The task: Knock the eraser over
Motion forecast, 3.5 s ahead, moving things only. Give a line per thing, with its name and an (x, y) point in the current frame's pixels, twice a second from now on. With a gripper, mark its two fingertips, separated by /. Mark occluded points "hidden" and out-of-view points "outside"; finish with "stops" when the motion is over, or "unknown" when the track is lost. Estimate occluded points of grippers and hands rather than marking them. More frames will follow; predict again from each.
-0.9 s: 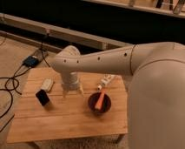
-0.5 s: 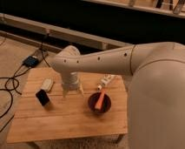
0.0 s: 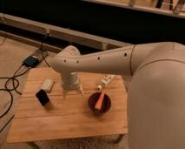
black eraser: (43, 98) (43, 98) (43, 98) (43, 98) (43, 98) (43, 98) (41, 97) (39, 96)
robot's right gripper: (65, 98)/(83, 96) (65, 98)/(83, 96) (65, 98)/(83, 96) (66, 100)/(84, 97) (59, 106)/(75, 99) (50, 106)/(65, 98) (44, 101)/(59, 94) (37, 95)/(52, 89)

